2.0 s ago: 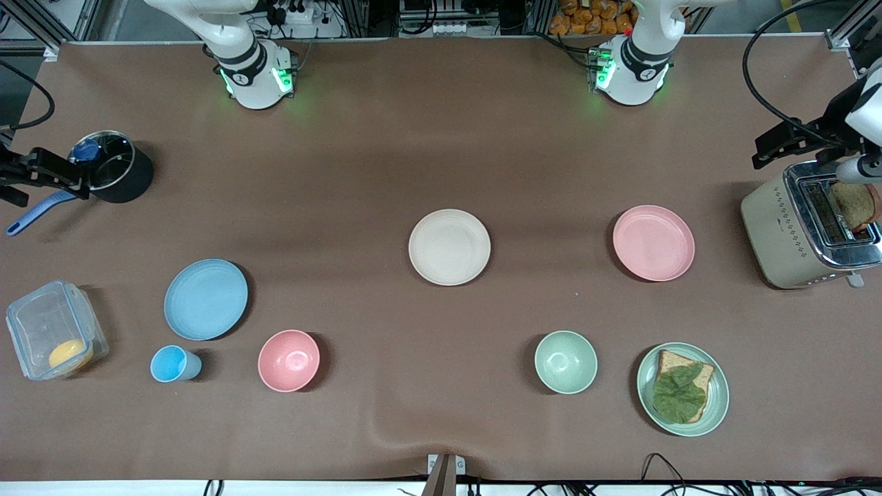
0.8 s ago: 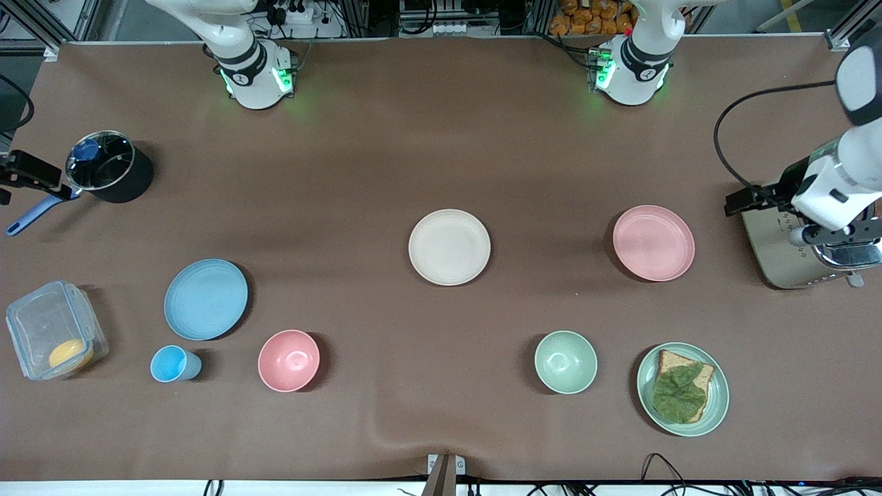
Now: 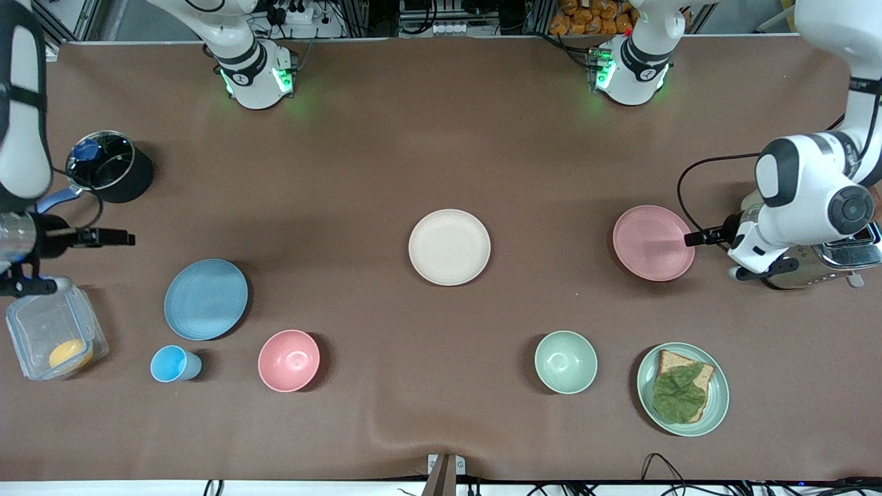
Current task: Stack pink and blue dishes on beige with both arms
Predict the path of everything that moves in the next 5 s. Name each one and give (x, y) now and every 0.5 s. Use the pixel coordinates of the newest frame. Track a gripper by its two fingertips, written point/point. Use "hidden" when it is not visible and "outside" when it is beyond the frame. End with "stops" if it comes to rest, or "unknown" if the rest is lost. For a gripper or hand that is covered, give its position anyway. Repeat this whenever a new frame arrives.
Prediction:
pink plate: (653, 242) (653, 242) (653, 242) (632, 242) (582, 241) (533, 240) (494, 240) (468, 242) (443, 244) stops
blue plate: (205, 299) (205, 299) (205, 299) (206, 299) (207, 298) (209, 297) (215, 292) (227, 282) (239, 271) (264, 267) (291, 264)
robot's left gripper: (688, 241)/(724, 234) (675, 248)/(709, 241) (677, 248)/(701, 242) (684, 247)/(689, 246) (662, 242)/(663, 242) (599, 241)/(600, 241) (528, 237)/(530, 237) (491, 234)/(492, 234) (478, 238)/(480, 238) stops
robot's right gripper: (88, 240)/(130, 239) (117, 277)/(151, 280) (153, 294)/(185, 296) (157, 292)/(188, 294) (174, 291)/(181, 291) (174, 292)/(177, 292) (170, 289)/(173, 289) (173, 276)/(174, 276) (199, 264)/(201, 264) (247, 262)/(248, 262) (264, 258)/(265, 258)

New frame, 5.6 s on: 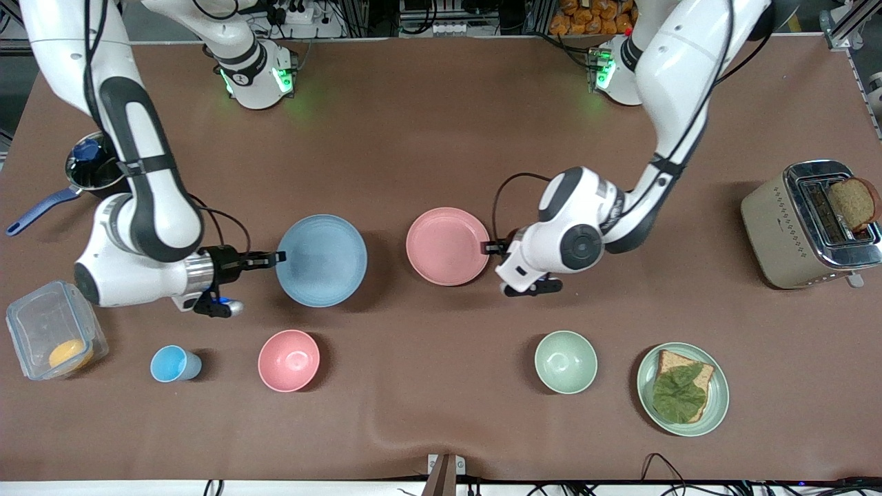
blue plate: (321, 260) (373, 255) (425, 249) (443, 236) (443, 238) (444, 241) stops
robot's left gripper: (488, 247)/(514, 245) (580, 253)/(624, 249) (669, 234)/(718, 232) (696, 200)/(749, 198) (716, 176)/(772, 173) (719, 175)/(775, 172) (720, 176)/(776, 173) (721, 176)/(777, 173) (716, 168)/(773, 166) stops
robot's right gripper: (284, 255)/(285, 255) (342, 252)/(343, 252) (389, 236)/(390, 237) (408, 220)/(410, 220) (406, 223)/(408, 223) (402, 227)/(411, 229) (348, 238)/(380, 247) (241, 244)/(278, 248) (124, 230)/(167, 224) (68, 192)/(122, 187) (65, 190)/(119, 186)

